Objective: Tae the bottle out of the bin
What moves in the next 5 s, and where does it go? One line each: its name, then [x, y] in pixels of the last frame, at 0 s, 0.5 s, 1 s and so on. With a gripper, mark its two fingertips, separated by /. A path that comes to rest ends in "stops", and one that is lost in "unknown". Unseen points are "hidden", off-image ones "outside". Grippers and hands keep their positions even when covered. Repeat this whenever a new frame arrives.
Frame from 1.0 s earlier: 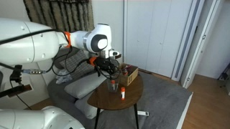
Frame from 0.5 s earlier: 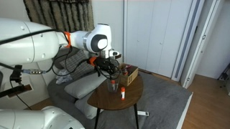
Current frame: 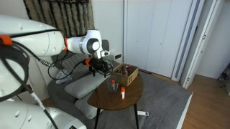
white glue stick with orange cap: [113, 85] [113, 85] [113, 85] [113, 85] [113, 85] [113, 85] [113, 85] [114, 80] [113, 76] [109, 80] [103, 87]
gripper: [105, 77]/[95, 76] [106, 77]/[96, 76] [113, 78]/[104, 76] [116, 80]/[107, 78] [116, 81]/[109, 79] [115, 82]/[110, 80] [114, 82]/[111, 82] [114, 77]/[112, 76] [114, 71]/[110, 71] [111, 74]/[108, 73] [104, 83]/[100, 83]

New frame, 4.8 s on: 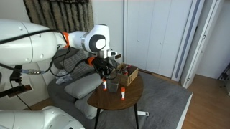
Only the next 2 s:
white glue stick with orange cap: [105, 84] [101, 92] [103, 92] stops
gripper: [106, 79]/[103, 78] [103, 87]/[99, 86] [104, 89]/[100, 88] [106, 87]/[98, 86] [105, 80]/[94, 79]

